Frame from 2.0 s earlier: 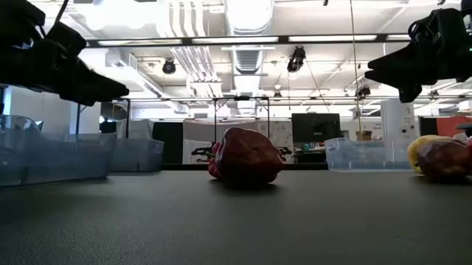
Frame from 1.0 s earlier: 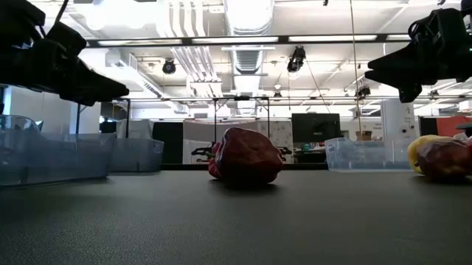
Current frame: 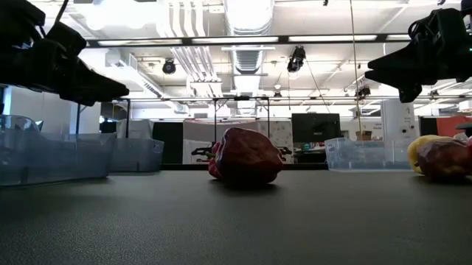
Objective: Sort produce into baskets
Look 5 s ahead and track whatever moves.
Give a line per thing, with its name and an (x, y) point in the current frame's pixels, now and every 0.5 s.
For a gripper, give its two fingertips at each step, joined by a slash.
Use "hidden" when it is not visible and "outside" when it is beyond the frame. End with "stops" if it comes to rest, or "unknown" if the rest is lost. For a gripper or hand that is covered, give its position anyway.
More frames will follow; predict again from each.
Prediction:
dark red apple: (249, 157) (249, 157) (249, 157) (249, 157) (249, 157) (249, 157) (249, 157) (249, 157) (249, 157) (251, 157) (264, 157)
left gripper: (129, 92)/(125, 87) (129, 92)/(125, 87) (129, 92)/(125, 87) (132, 53)/(128, 40) (134, 1)/(125, 0) outside outside (257, 79)/(278, 63) (245, 122)/(263, 120) (245, 140)/(260, 142) (256, 147)/(275, 149)

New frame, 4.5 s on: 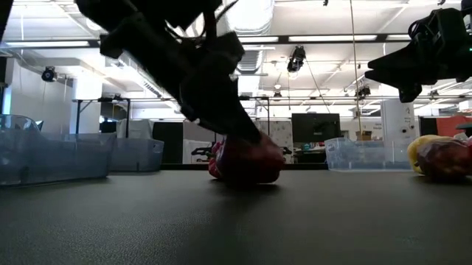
dark red apple: (251, 157) (264, 157) (291, 125) (300, 135) (296, 157) stops
left gripper: (245, 140)/(260, 142) (256, 147)/(275, 149) (288, 123)/(305, 125) (299, 135)/(313, 137) (278, 123)/(292, 115) (250, 70)/(265, 45) (199, 47)/(198, 11) (185, 54)/(179, 18) (213, 20)/(207, 4) (196, 16)/(194, 10) (178, 18)/(177, 14)
right gripper: (364, 75)/(367, 65) (364, 75)/(367, 65) (364, 75)/(367, 65) (364, 75)/(367, 65) (364, 75)/(367, 65) (364, 75)/(367, 65) (364, 75)/(367, 65) (365, 57)/(369, 44) (354, 45)/(359, 28) (296, 57)/(296, 46) (269, 77)/(276, 77)

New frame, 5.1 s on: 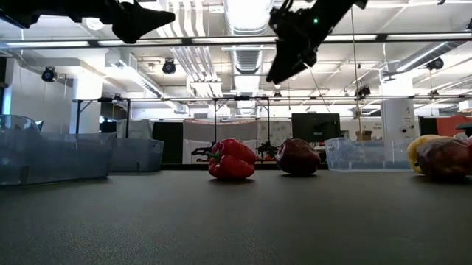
dark red apple: (298, 157) (298, 157) (298, 157) (310, 116) (346, 113) (353, 146) (345, 135) (350, 143) (351, 156) stops
right gripper: (266, 81)/(274, 84) (286, 127)/(292, 130) (298, 158)/(304, 161) (307, 122)/(312, 124) (337, 124)/(357, 118) (343, 149)/(366, 144) (336, 138)/(358, 134) (340, 146)/(364, 141) (336, 147)/(357, 146) (344, 108)/(361, 110) (381, 91)/(400, 88)

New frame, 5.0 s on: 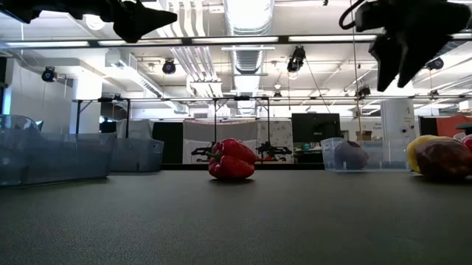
mottled red apple: (445, 158) (445, 158) (451, 158) (447, 158) (409, 140) (359, 109) (353, 123) (348, 136) (344, 144) stops
left gripper: (178, 18)/(178, 14) (181, 27)/(171, 0) (181, 26)/(170, 0) (181, 26)/(170, 0) (181, 25)/(170, 0) (181, 23)/(170, 0) (181, 18)/(170, 0) (182, 13)/(171, 0) (189, 10)/(179, 0) (206, 11)/(198, 0) (218, 12)/(212, 0)
right gripper: (381, 91)/(400, 88) (389, 126)/(446, 131) (423, 158)/(471, 158) (409, 169)/(471, 168) (389, 141)/(427, 148) (355, 109)/(362, 112) (357, 95)/(367, 103) (360, 81)/(372, 94) (362, 73)/(375, 88) outside outside

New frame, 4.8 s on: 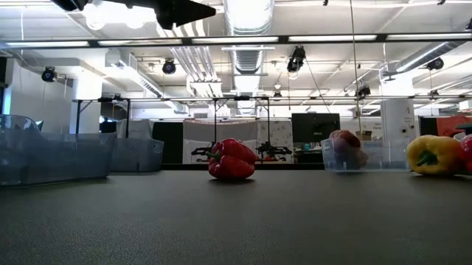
red and yellow apple: hidden hidden hidden hidden hidden hidden hidden (414, 150) (349, 151) (323, 152) (347, 151)
right gripper: outside outside outside outside outside outside outside (446, 129)/(471, 132) (386, 90)/(453, 70) (328, 95)/(403, 79) (330, 144)/(395, 154)

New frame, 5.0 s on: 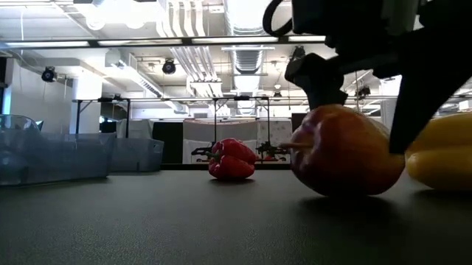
red and yellow apple: (347, 151) (329, 152) (328, 69) (361, 105) (365, 130) (384, 145) (388, 153) stops
right gripper: (330, 144)/(395, 154) (319, 168)/(367, 186) (323, 77)/(339, 88) (359, 117)/(376, 104) (357, 135)/(379, 130) (343, 114)/(364, 108) (301, 81)/(309, 90) (278, 76)/(280, 78) (255, 72)/(251, 65) (246, 77)/(239, 67) (249, 87)/(242, 78)

